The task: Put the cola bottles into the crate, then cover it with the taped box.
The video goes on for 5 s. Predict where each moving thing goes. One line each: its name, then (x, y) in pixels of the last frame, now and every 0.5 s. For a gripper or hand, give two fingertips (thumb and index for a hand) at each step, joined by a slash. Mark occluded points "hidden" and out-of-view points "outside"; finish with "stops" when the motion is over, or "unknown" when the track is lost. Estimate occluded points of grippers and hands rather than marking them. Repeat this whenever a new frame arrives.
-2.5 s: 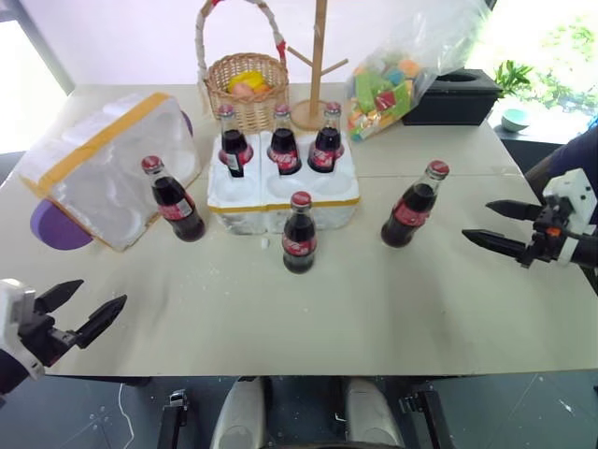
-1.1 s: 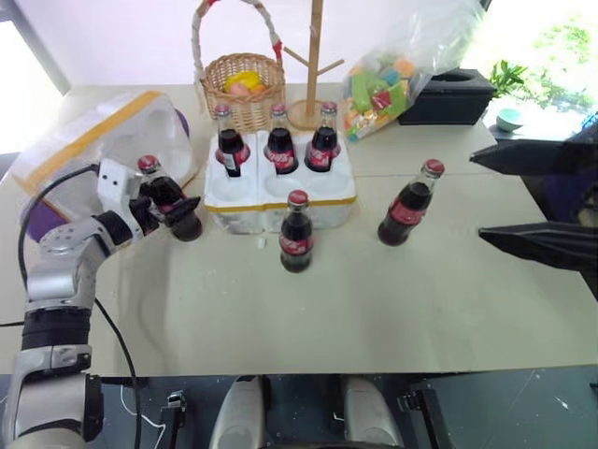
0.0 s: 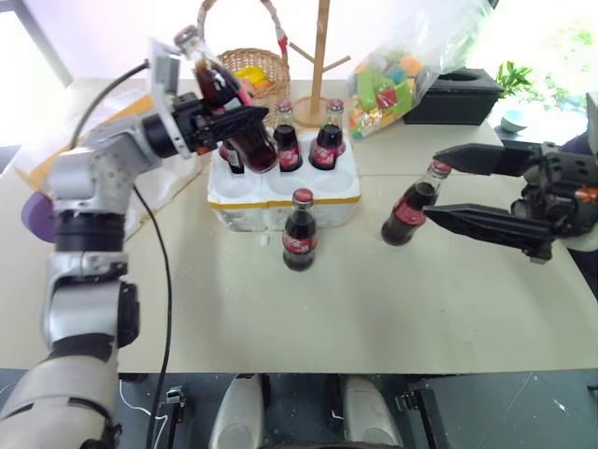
glass cola bottle: (230, 103) (262, 131) (282, 167) (283, 171) (285, 171) (286, 171) (280, 171) (282, 171) (288, 171) (292, 170) (285, 171)
glass cola bottle: (299, 234) (299, 234) (299, 234) (299, 234) (299, 234) (300, 231) (247, 204) (206, 121) (226, 143) (239, 166) (231, 172)
left gripper: (245, 94)/(269, 110) (272, 109)/(292, 133) (288, 130)/(305, 164) (279, 140)/(296, 176) (290, 186)/(304, 224) (301, 215)/(313, 252) (254, 201)/(266, 225) (215, 124)/(231, 141) (232, 145)/(247, 165) (239, 152)/(261, 182) (207, 110)/(215, 143)
right gripper: (433, 156)/(422, 210) (429, 159)/(414, 208) (425, 166)/(406, 210) (423, 168)/(405, 212) (423, 171)/(403, 213) (422, 173)/(403, 213) (412, 182)/(395, 223) (400, 196)/(388, 241) (402, 194)/(386, 237) (401, 194)/(384, 235) (434, 218)/(408, 242)

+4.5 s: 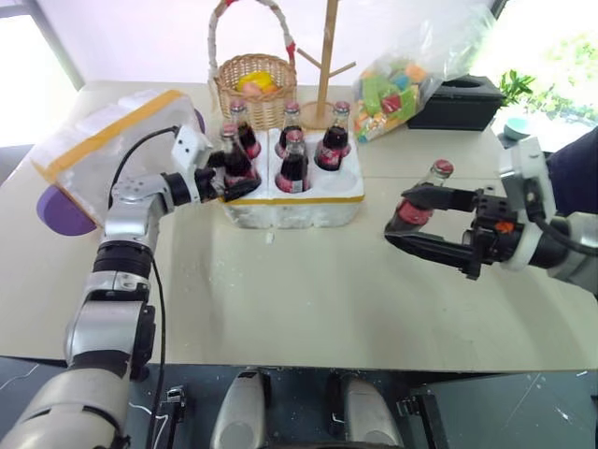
glass cola bottle: (292, 170) (285, 171) (282, 171) (272, 171) (272, 171) (272, 171) (268, 171) (278, 171) stops
glass cola bottle: (239, 166) (231, 172) (227, 174) (218, 175) (215, 175) (214, 175) (211, 176) (221, 173) stops
glass cola bottle: (417, 205) (410, 204) (407, 203) (398, 187) (338, 145) (319, 162) (314, 168) (324, 168) stops
white foam box with yellow tape: (120, 163) (111, 166) (107, 168) (93, 171) (91, 172) (91, 172) (88, 174) (97, 168) (106, 161) (112, 23) (258, 110)
left gripper: (239, 152)/(261, 182) (207, 110)/(215, 143) (275, 210)/(283, 253) (263, 200)/(274, 241) (250, 192)/(266, 230) (199, 185)/(218, 224) outside (21, 199)/(48, 229) (45, 195)/(56, 212) (75, 82)/(86, 99) (166, 105)/(168, 124)
right gripper: (401, 194)/(384, 235) (434, 218)/(408, 242) (425, 204)/(393, 217) (404, 184)/(375, 195) (341, 142)/(316, 158) (335, 151)/(311, 178) (375, 158)/(359, 195) (398, 142)/(378, 181) (410, 148)/(388, 184) (408, 163)/(386, 195) (412, 168)/(389, 198)
human hand: outside outside outside outside outside outside outside (566, 123)/(558, 128) (563, 118)/(555, 122) (555, 121)/(545, 122) (553, 121)/(542, 123)

